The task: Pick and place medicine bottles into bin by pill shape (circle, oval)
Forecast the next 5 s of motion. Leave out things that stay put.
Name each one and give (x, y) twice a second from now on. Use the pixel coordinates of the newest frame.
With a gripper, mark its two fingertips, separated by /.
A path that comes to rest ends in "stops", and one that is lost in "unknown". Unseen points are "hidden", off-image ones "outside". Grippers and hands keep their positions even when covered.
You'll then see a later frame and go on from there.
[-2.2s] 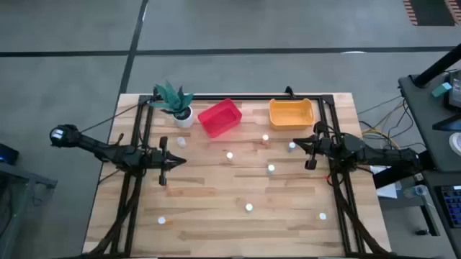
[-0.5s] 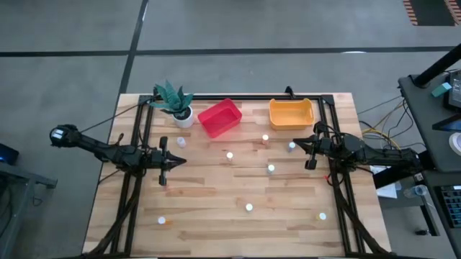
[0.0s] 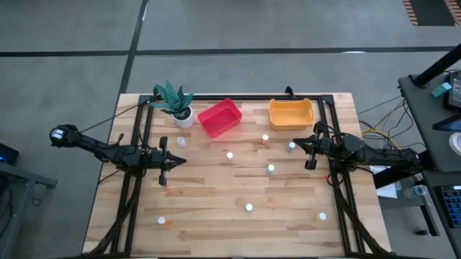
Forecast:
robot's left gripper: (187, 163)/(187, 163) (187, 161)/(187, 161) (183, 153)/(183, 153) (179, 141)/(179, 141) (173, 126)/(173, 126) (168, 124)/(168, 124) (162, 121)/(162, 121) stops
robot's right gripper: (290, 142)/(290, 142) (290, 142)/(290, 142) (290, 142)/(290, 142) (290, 140)/(290, 140) (287, 131)/(287, 131) (267, 131)/(267, 131) (250, 145)/(250, 145) (240, 150)/(240, 147) (229, 159)/(230, 148) (228, 159)/(229, 150) (228, 157)/(228, 153)

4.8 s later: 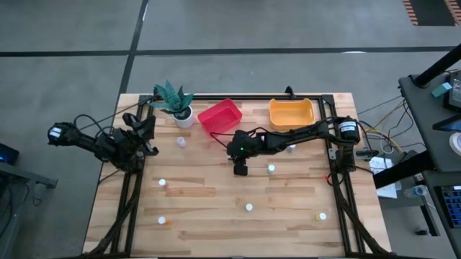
small white-capped medicine bottle: (230, 157) (230, 153) (254, 118) hidden hidden hidden (283, 111) stops
robot's left gripper: (160, 120)/(160, 120) (160, 120)/(160, 120) (160, 120)/(160, 120) (160, 120)/(160, 120) (160, 120)/(160, 120) (160, 120)/(160, 120) (161, 121)/(161, 121) (175, 127)/(175, 127) (191, 134)/(191, 134) (189, 151)/(189, 151) (217, 149)/(217, 149)
robot's right gripper: (228, 158)/(229, 153) (229, 151)/(230, 146) (261, 110)/(264, 107) (279, 109)/(283, 106) (278, 110)/(282, 107) (277, 109)/(284, 105) (277, 112)/(282, 107) (275, 129)/(279, 123) (276, 125)/(279, 118) (280, 114)/(284, 107) (280, 108)/(285, 102)

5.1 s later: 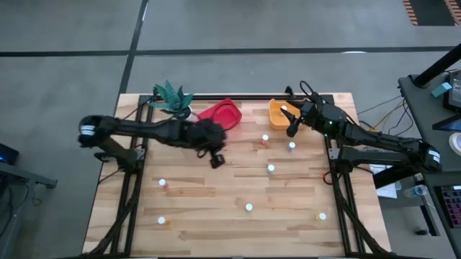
red medicine bottle with white cap: (265, 140) (265, 140) (265, 140) (265, 140) (265, 140) (265, 140) (262, 137) (256, 128) (225, 112) (215, 112) (215, 113)
robot's left gripper: (227, 145)/(227, 145) (263, 135)/(263, 135) (267, 140)/(267, 140) (264, 132)/(266, 140) (265, 132)/(267, 142) (266, 134)/(268, 143) (265, 136)/(267, 141) (258, 125)/(259, 129) (220, 106)/(223, 109) (212, 109)/(215, 111) (213, 110)/(216, 112)

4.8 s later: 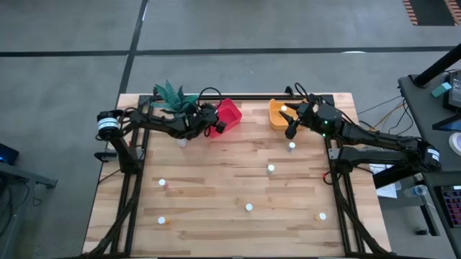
robot's left gripper: (213, 109)/(217, 112) (212, 109)/(216, 112) (212, 109)/(216, 111) (214, 103)/(219, 106) (224, 140)/(226, 147) (226, 183)/(226, 191) (227, 174)/(229, 180) (226, 154)/(228, 158) (215, 141)/(217, 143) (218, 123)/(222, 124) (219, 111)/(222, 112)
robot's right gripper: (279, 111)/(284, 104) (279, 111)/(284, 104) (279, 111)/(284, 104) (277, 116)/(280, 109) (272, 157)/(271, 150) (278, 178)/(279, 172) (287, 164)/(291, 158) (290, 147)/(295, 143) (294, 139)/(301, 138) (299, 135)/(306, 134) (290, 142)/(300, 140)

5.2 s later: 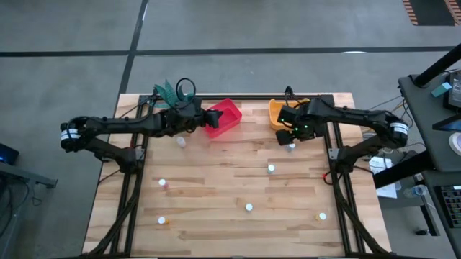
blue medicine bottle with white cap: (291, 147) (291, 147) (291, 146) (292, 145) hidden hidden (299, 108) stops
robot's left gripper: (218, 111)/(222, 112) (219, 111)/(222, 111) (219, 111)/(222, 111) (219, 111)/(223, 112) (219, 111)/(223, 113) (223, 108)/(226, 110) (223, 107)/(226, 108) (223, 107)/(226, 108) (223, 107)/(226, 108) (226, 116)/(229, 117) (206, 169)/(210, 171)
robot's right gripper: (289, 143)/(299, 141) (287, 148)/(296, 146) (288, 147)/(293, 146) (288, 141)/(292, 140) (291, 106)/(295, 105) (298, 102)/(301, 101) (298, 109)/(302, 108) (297, 109)/(301, 108) (296, 110)/(303, 108) (298, 103)/(305, 102) (291, 103)/(299, 102)

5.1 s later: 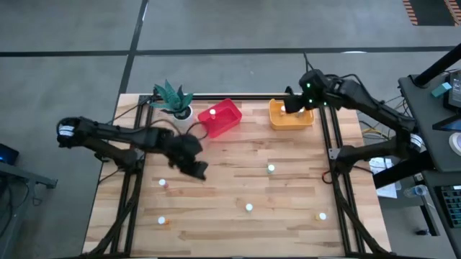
pink medicine bottle with white cap: (164, 184) hidden hidden (164, 184) (164, 184) hidden (181, 173) (196, 163) (220, 148) (244, 132) (246, 132)
robot's left gripper: (201, 178)/(205, 179) (169, 186)/(175, 188) (164, 180)/(172, 184) (158, 181)/(168, 186) (159, 181)/(168, 186) (160, 182)/(165, 184) (174, 180)/(178, 183) (210, 143)/(213, 146) (237, 135)/(238, 139) (240, 128)/(241, 133) (241, 128)/(242, 132)
robot's right gripper: (289, 104)/(296, 103) (277, 116)/(284, 113) (272, 124)/(278, 121) (271, 125)/(277, 122) (271, 124)/(278, 120) (271, 124)/(278, 120) (268, 131)/(274, 127) (261, 135)/(264, 129) (252, 140)/(252, 134) (248, 140)/(248, 134) (247, 137)/(248, 132)

